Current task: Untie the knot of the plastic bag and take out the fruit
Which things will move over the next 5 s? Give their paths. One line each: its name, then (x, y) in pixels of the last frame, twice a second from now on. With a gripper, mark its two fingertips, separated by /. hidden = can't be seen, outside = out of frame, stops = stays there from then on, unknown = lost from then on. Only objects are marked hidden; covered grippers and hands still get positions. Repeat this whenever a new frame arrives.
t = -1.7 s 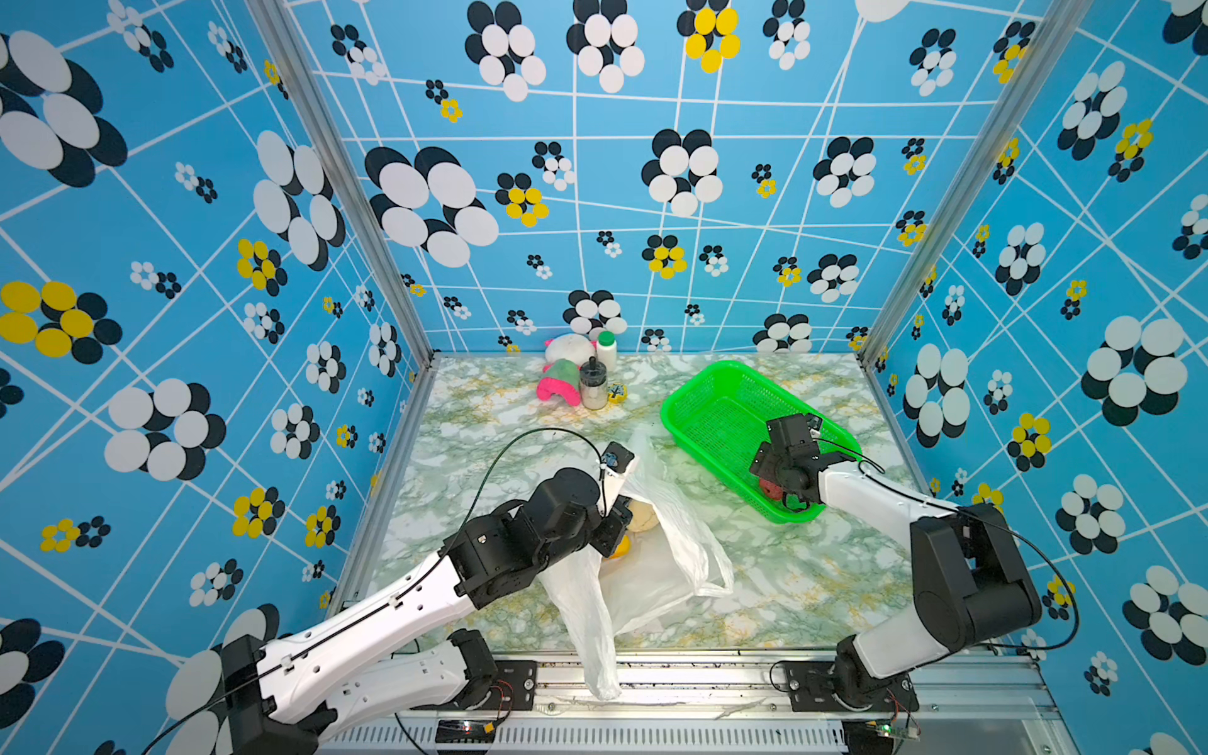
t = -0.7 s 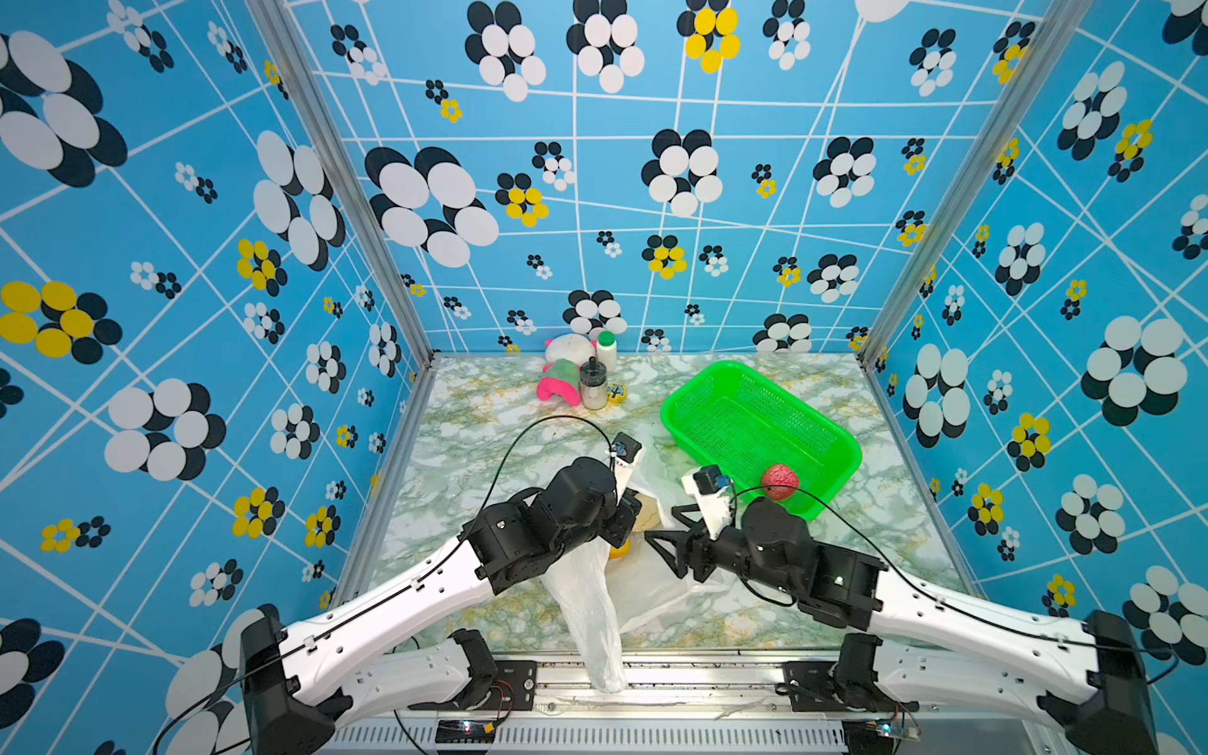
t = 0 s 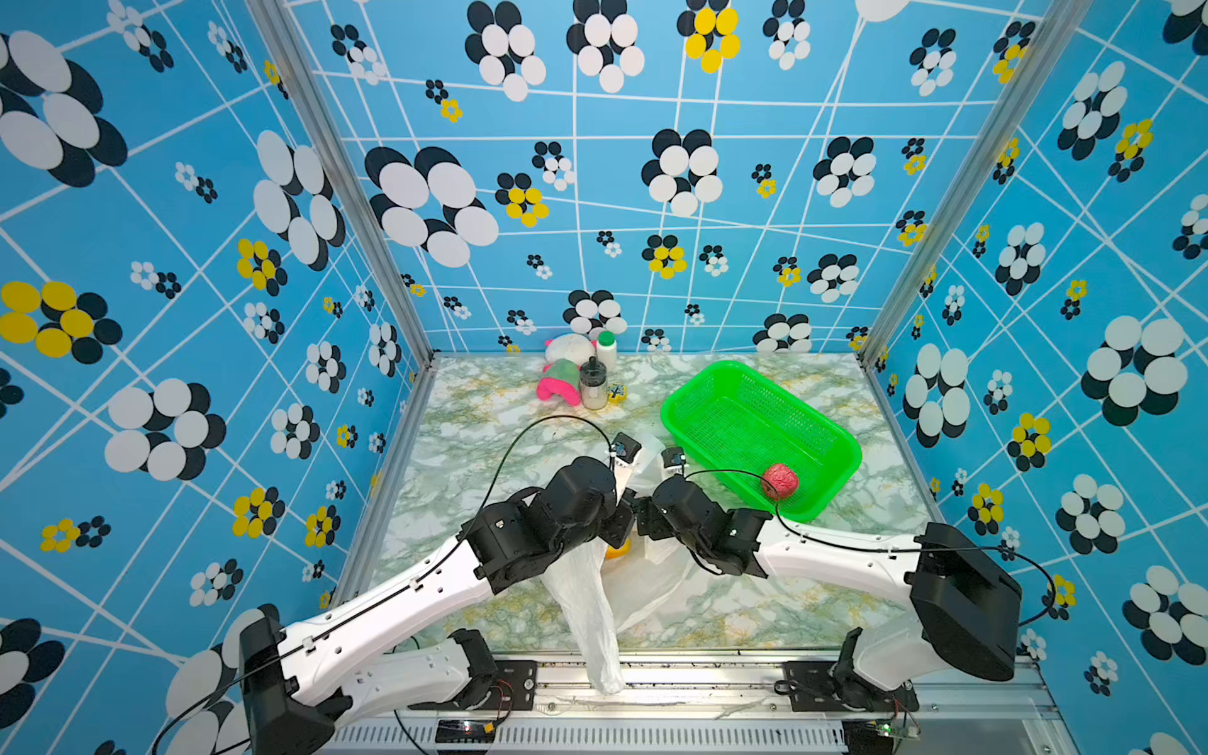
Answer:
yellow oblong mango: (613, 542) (612, 542) (610, 542) (608, 540) hidden hidden hidden (625, 538) (668, 512) (776, 461) (810, 455)
robot's right gripper: (634, 503)/(672, 496) (625, 554)/(645, 533) (619, 566)/(634, 555) (598, 551)/(636, 530) (578, 559)/(610, 538) (571, 560)/(601, 537) (578, 550)/(592, 539) (607, 554)/(619, 543) (663, 535)/(675, 524) (759, 476)/(776, 476) (794, 468)/(810, 474)

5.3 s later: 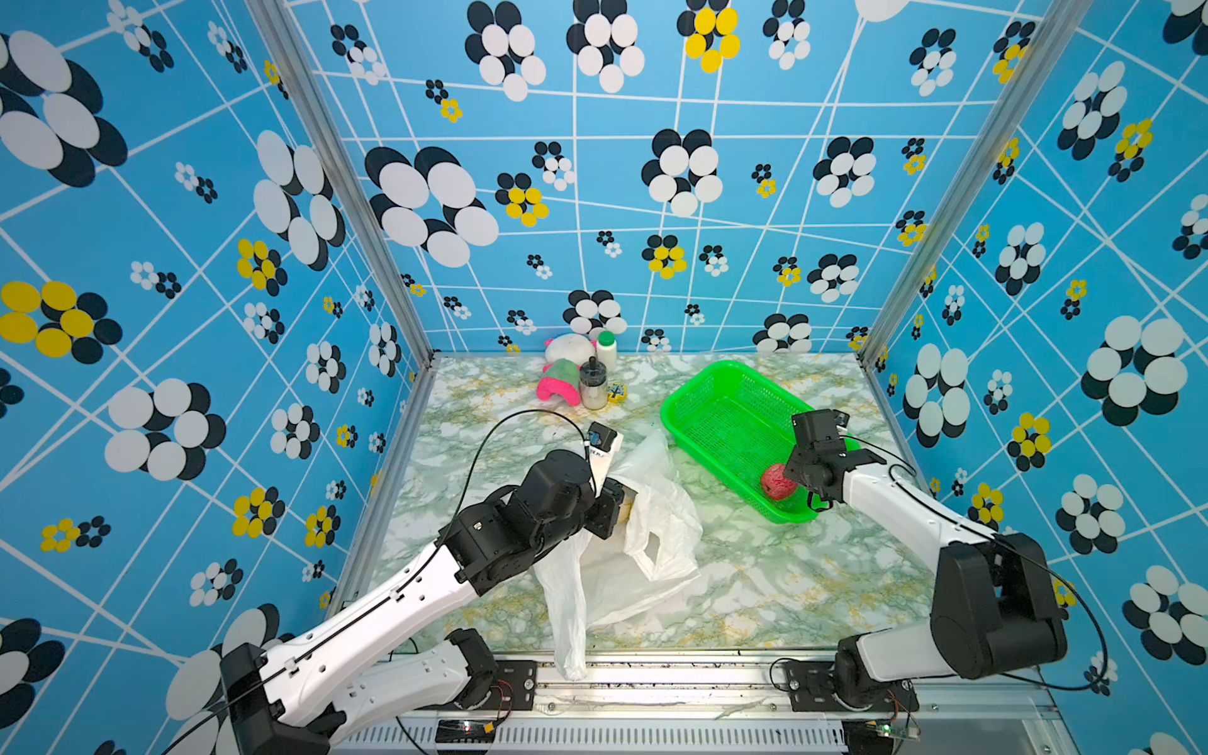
robot's right gripper: (803, 467)/(819, 473) (789, 467)/(817, 477) (781, 448)/(814, 458) (679, 521)/(707, 496) (613, 545)/(630, 530) (635, 512)/(650, 505) (596, 572)/(616, 549) (595, 543)/(622, 528) (626, 519)/(672, 509) (630, 509)/(674, 503) (628, 510)/(654, 505)

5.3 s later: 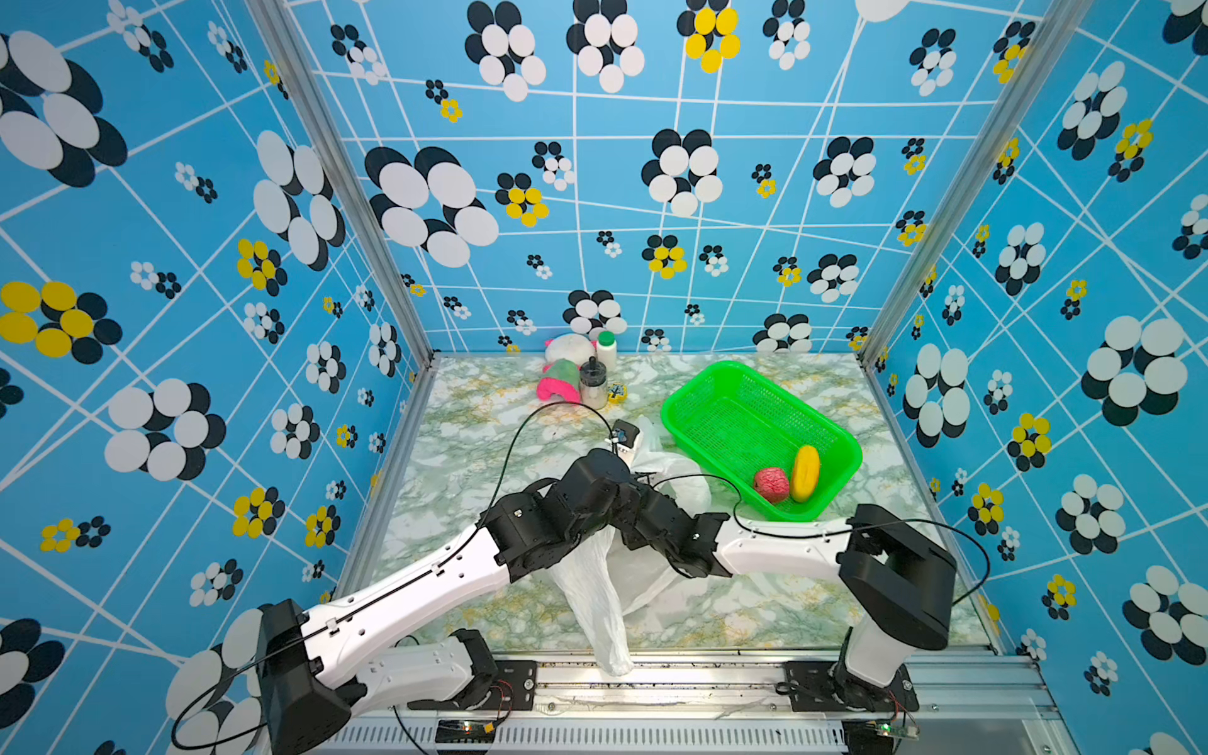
cream round fruit: hidden hidden (704, 483) hidden hidden hidden (764, 436) stops
robot's right gripper: (618, 513)/(644, 504) (611, 534)/(633, 517) (684, 498)/(709, 485) (792, 461)/(819, 472) (765, 420)/(788, 431) (752, 422)/(775, 431) (752, 433)/(781, 444) (762, 410)/(801, 426) (703, 468)/(737, 458) (626, 560)/(644, 535) (609, 529)/(634, 510)

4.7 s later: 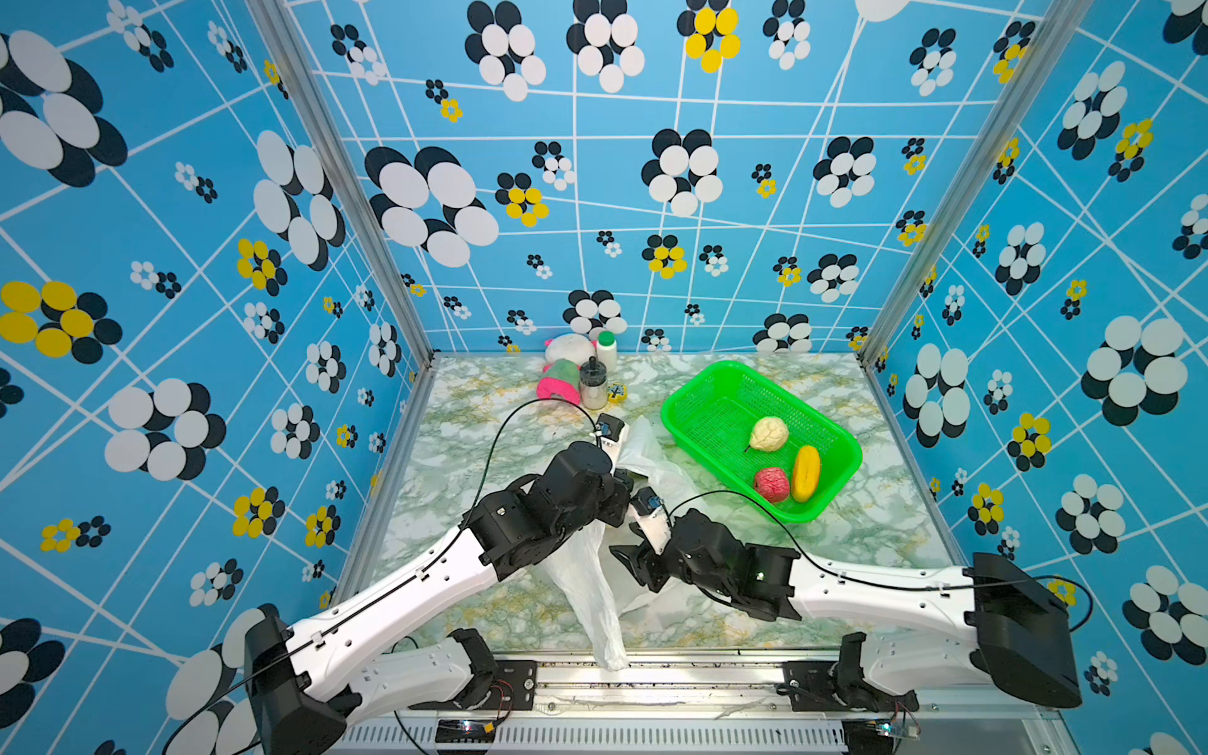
beige pear: hidden hidden hidden hidden (593, 508) (596, 503) (613, 495) (675, 484) (728, 467) (761, 455) hidden
robot's left gripper: (627, 473)/(627, 473) (625, 472)/(625, 472) (625, 472)/(625, 472) (612, 474)/(612, 474) (603, 469)/(603, 469) stops
robot's right gripper: (611, 549)/(629, 529) (607, 520)/(639, 501) (590, 515)/(630, 492) (577, 511)/(616, 489) (580, 516)/(613, 497) (588, 525)/(613, 510) (593, 506)/(617, 490) (642, 496)/(666, 479) (719, 461)/(750, 454) (755, 445)/(787, 448) (778, 449)/(804, 463)

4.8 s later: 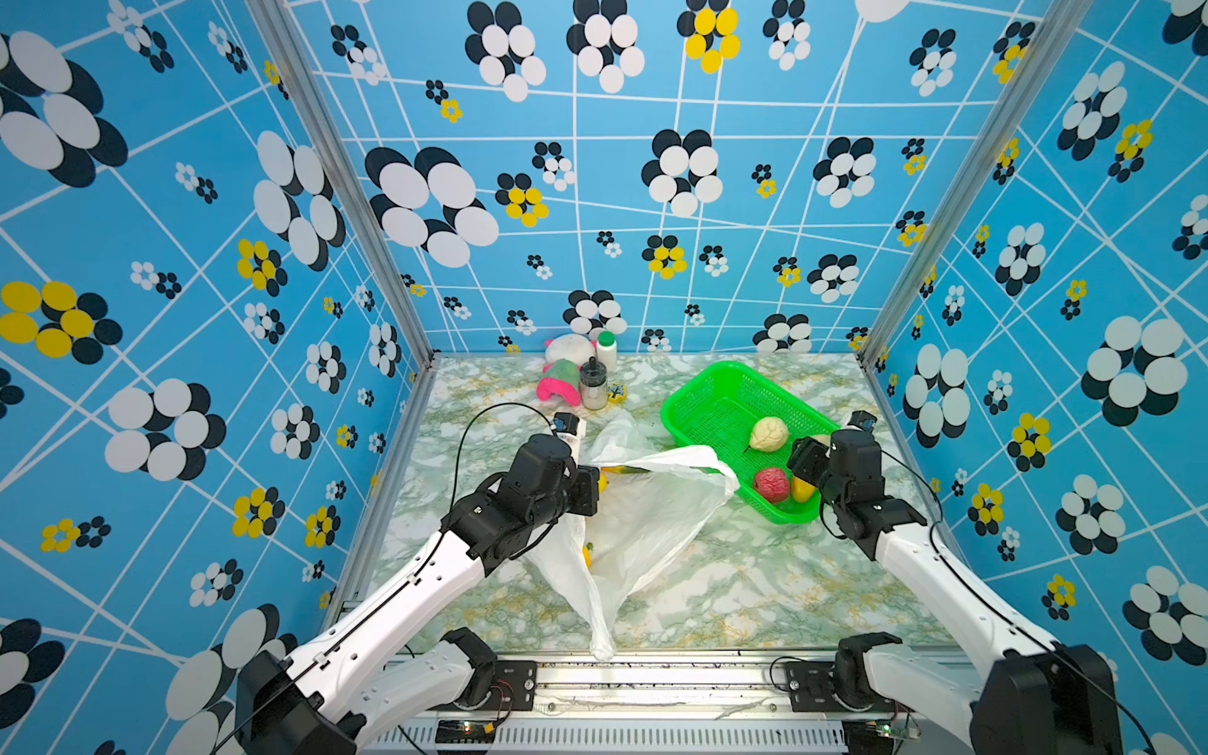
robot's left gripper: (599, 473)/(599, 473) (591, 464)/(591, 464) (597, 470)/(597, 470) (599, 472)/(599, 472) (595, 470)/(595, 470) (594, 471)/(594, 471) (591, 471)/(591, 471) (589, 472)/(589, 472) (588, 472)/(588, 472) (588, 473)/(588, 473) (605, 429)/(605, 429)
robot's right gripper: (795, 442)/(823, 457) (766, 432)/(791, 445) (726, 438)/(752, 445) (726, 436)/(764, 446) (753, 443)/(787, 444) (645, 532)/(666, 505) (607, 533)/(624, 513) (599, 586)/(613, 559) (611, 521)/(637, 501) (614, 503)/(644, 487) (596, 539)/(623, 514)

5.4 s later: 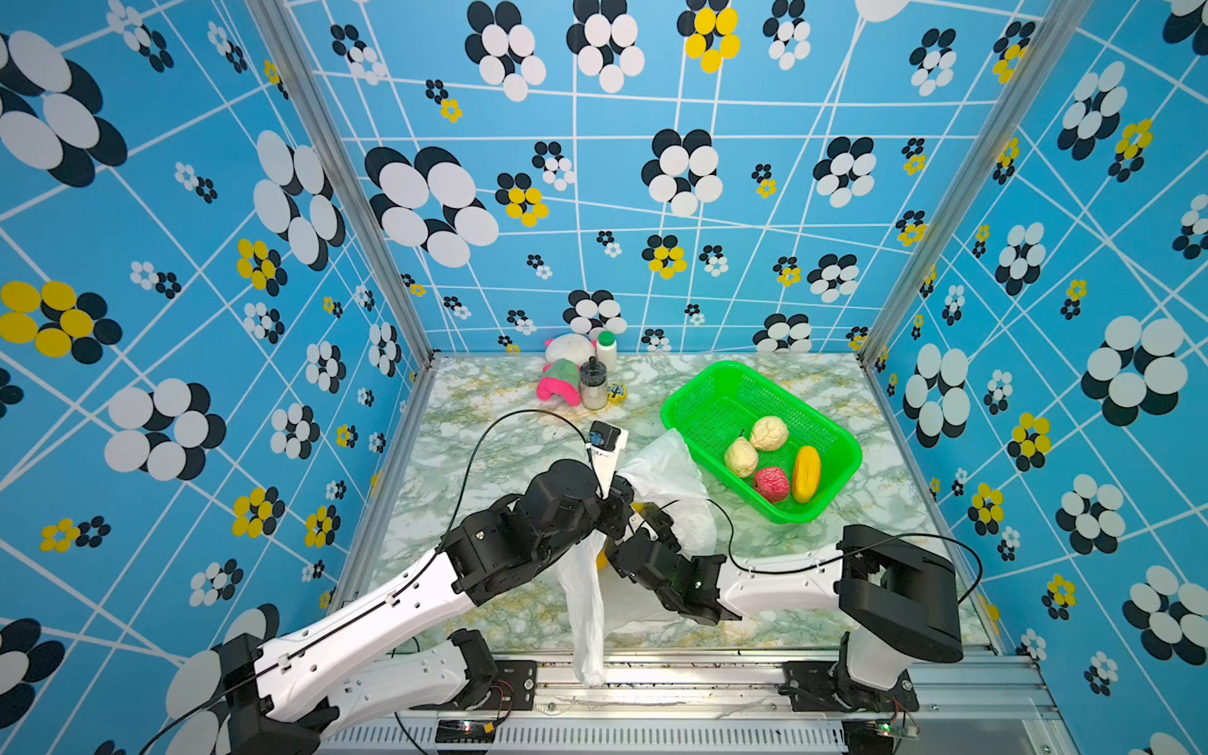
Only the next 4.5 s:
green-orange papaya: (651, 513) (646, 504) (642, 504) (629, 500) (644, 514) (694, 501) (786, 463) (813, 451) hidden hidden
robot's left gripper: (636, 477)/(636, 477) (629, 480)/(629, 480) (629, 476)/(629, 476) (621, 465)/(621, 465) (611, 457)/(611, 457) (607, 456)/(607, 456) (608, 460)/(608, 460) (607, 464)/(607, 464) stops
robot's right gripper: (611, 536)/(646, 511) (636, 514)/(677, 500) (636, 512)/(668, 502) (637, 513)/(655, 505) (623, 540)/(638, 526) (689, 521)/(705, 506) (776, 482)/(797, 480) (798, 456)/(819, 464) (797, 443)/(815, 452) (777, 441)/(803, 453)

